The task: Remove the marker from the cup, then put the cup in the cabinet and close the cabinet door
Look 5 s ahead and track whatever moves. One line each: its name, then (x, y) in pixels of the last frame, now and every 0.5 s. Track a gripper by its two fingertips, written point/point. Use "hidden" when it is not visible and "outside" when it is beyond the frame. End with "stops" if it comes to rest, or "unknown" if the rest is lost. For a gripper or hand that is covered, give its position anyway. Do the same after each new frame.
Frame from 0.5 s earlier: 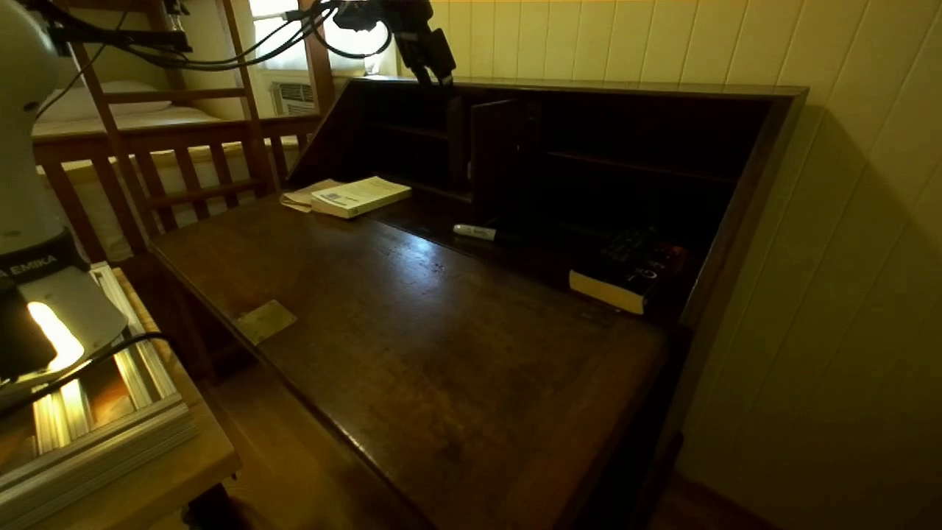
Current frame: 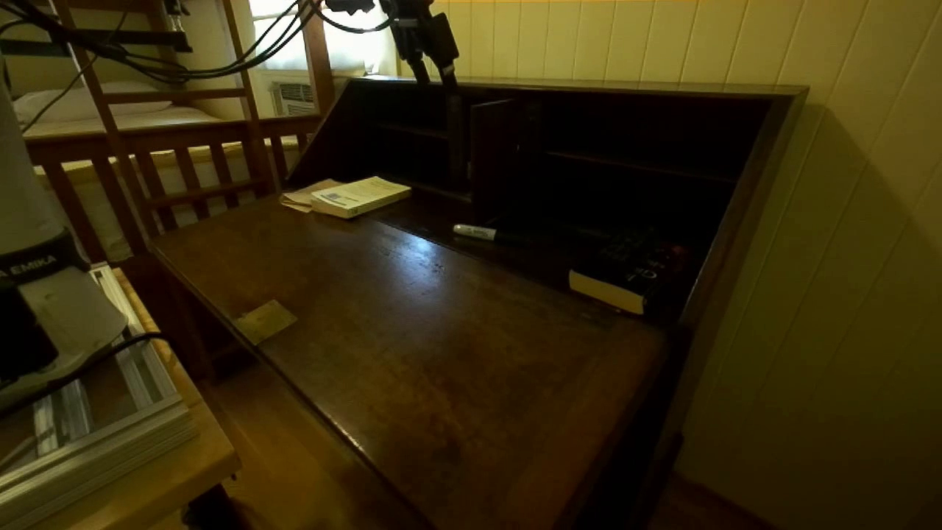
gripper: (452, 89)/(428, 85) (459, 103)/(432, 98) (478, 111)/(451, 105) (480, 116)/(455, 106) (471, 116)/(444, 104) (463, 118)/(433, 105) (460, 117)/(431, 102) (467, 119)/(440, 103) (445, 123)/(418, 105) (432, 120)/(401, 106) (426, 118)/(395, 108)

